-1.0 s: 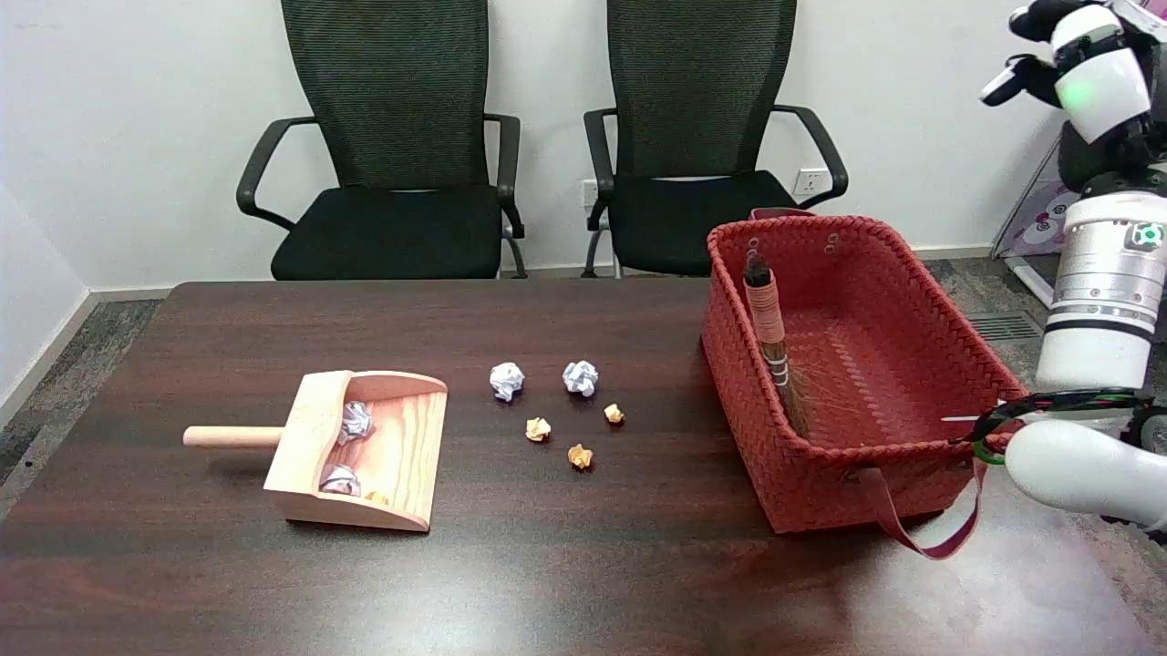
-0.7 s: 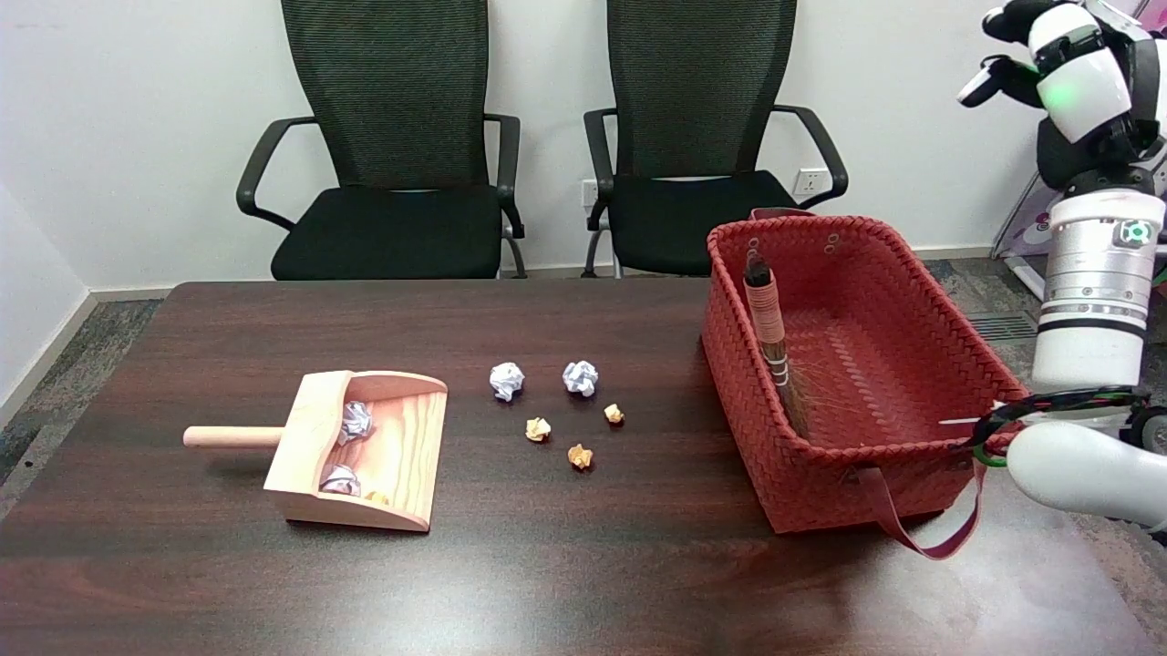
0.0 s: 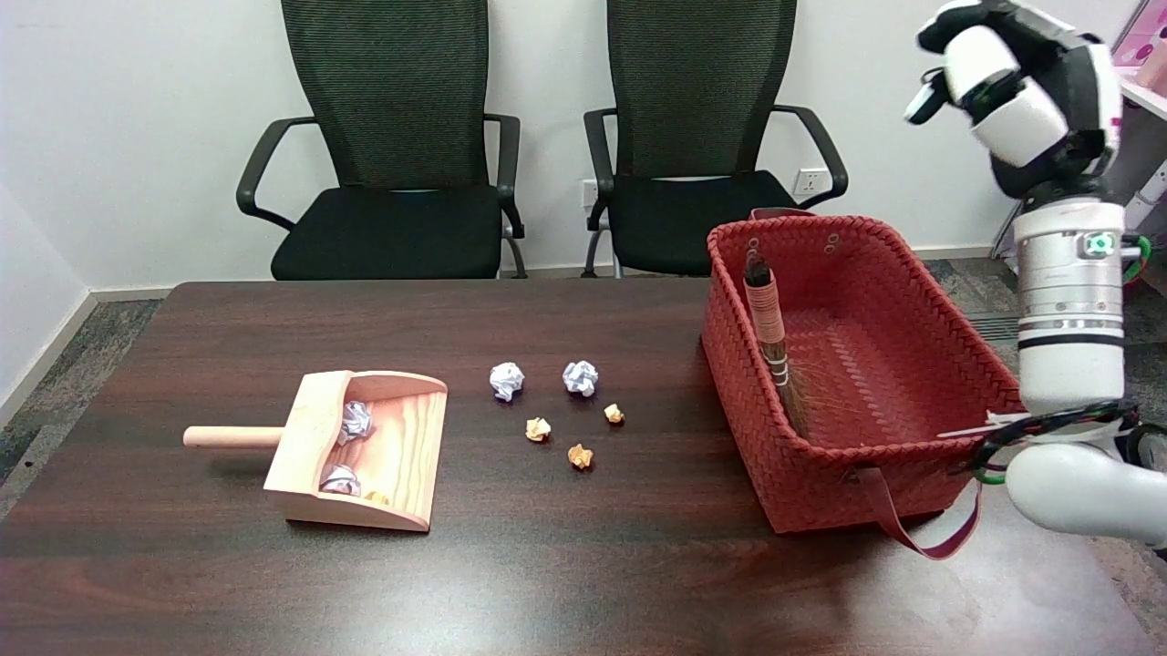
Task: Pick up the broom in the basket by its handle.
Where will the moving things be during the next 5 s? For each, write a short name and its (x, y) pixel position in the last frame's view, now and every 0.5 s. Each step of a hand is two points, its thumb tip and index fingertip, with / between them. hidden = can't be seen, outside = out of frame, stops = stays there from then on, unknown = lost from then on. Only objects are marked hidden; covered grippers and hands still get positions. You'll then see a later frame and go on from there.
white and black robot hand: (910, 117)/(923, 40) (824, 144)/(837, 84) (786, 202)/(782, 126) (764, 275)/(755, 183) (755, 323)/(741, 222) (753, 336)/(742, 231) (743, 336)/(736, 234) (728, 332)/(725, 236) (714, 327)/(715, 238) (705, 314)/(700, 257) (707, 298)/(728, 280)

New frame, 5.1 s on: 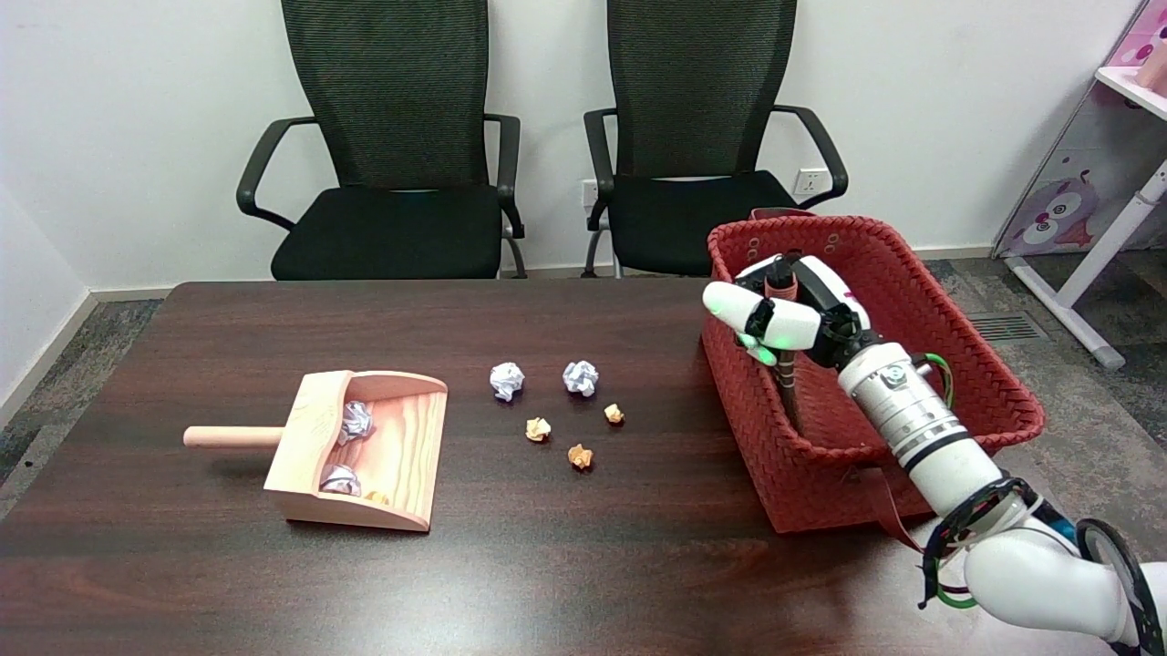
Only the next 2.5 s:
small brown hand broom: (786, 357) (788, 354) (790, 335) (789, 275) (788, 215) (788, 155)
white and black robot hand: (707, 295)/(735, 284) (718, 275)/(740, 277) (726, 246)/(748, 250) (732, 165)/(754, 168) (738, 83)/(760, 87) (744, 2)/(766, 5)

